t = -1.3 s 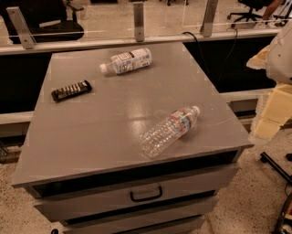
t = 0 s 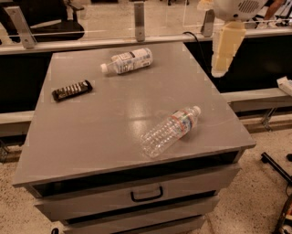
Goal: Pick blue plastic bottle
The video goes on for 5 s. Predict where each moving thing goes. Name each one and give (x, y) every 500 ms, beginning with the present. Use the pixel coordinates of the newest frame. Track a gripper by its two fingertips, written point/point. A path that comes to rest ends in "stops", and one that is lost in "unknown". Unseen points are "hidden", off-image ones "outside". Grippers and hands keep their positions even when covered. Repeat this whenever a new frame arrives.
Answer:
plastic bottle with blue-white label: (127, 62) (127, 62) (127, 62) (127, 62) (127, 62) (127, 62) (127, 62) (127, 62) (127, 62) (130, 63) (134, 58)
robot gripper: (218, 75)/(199, 7) (181, 61)/(161, 2) (170, 57)/(148, 0) (161, 61)/(139, 7) (152, 67)/(133, 17) (144, 74)/(128, 29) (137, 80)/(120, 37) (130, 84)/(113, 47) (123, 81)/(110, 57) (123, 80)/(113, 62) (126, 73)/(117, 58)

